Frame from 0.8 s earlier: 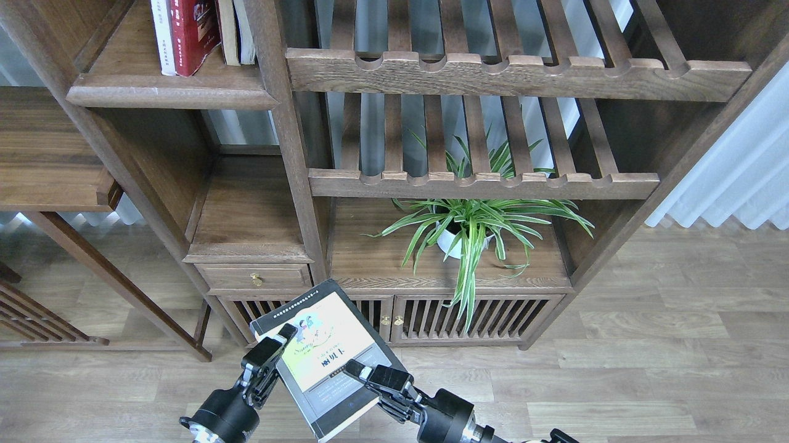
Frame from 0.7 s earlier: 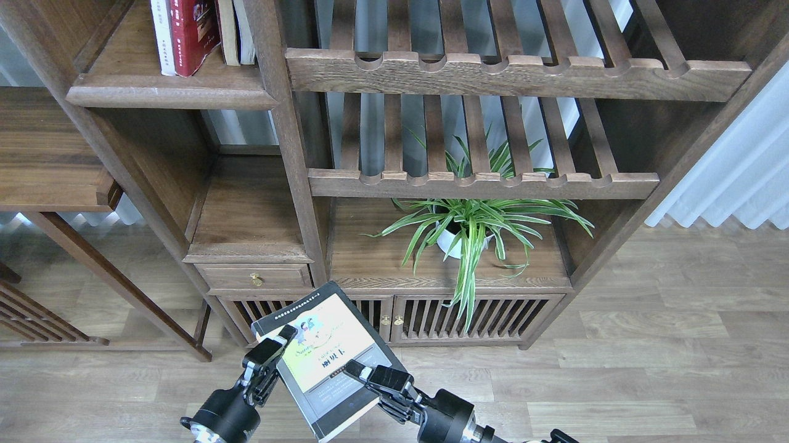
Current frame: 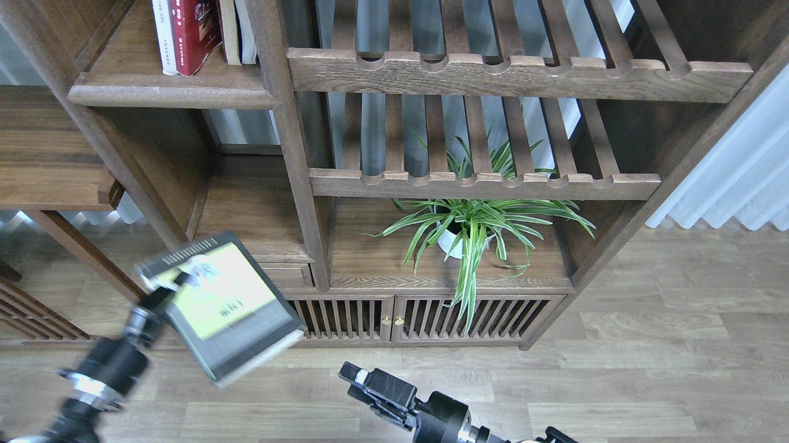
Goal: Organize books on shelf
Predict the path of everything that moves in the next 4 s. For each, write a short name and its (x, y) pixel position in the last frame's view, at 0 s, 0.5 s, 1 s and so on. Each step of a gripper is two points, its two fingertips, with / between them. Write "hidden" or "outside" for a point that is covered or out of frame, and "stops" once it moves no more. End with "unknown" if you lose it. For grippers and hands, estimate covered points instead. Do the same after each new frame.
dark book with yellow-green cover: (222, 308) (76, 32) (37, 4) hidden hidden hidden hidden (150, 25) (150, 30)
robot's left gripper: (135, 221)/(136, 222) outside outside outside outside outside outside outside outside
robot's right gripper: (361, 353)/(330, 407) (361, 355)/(331, 409) (361, 355)/(331, 409) (360, 354)/(330, 409) (358, 348)/(327, 403) (356, 347)/(325, 402) (357, 345)/(326, 400) (358, 345)/(326, 399) (370, 328)/(336, 378)

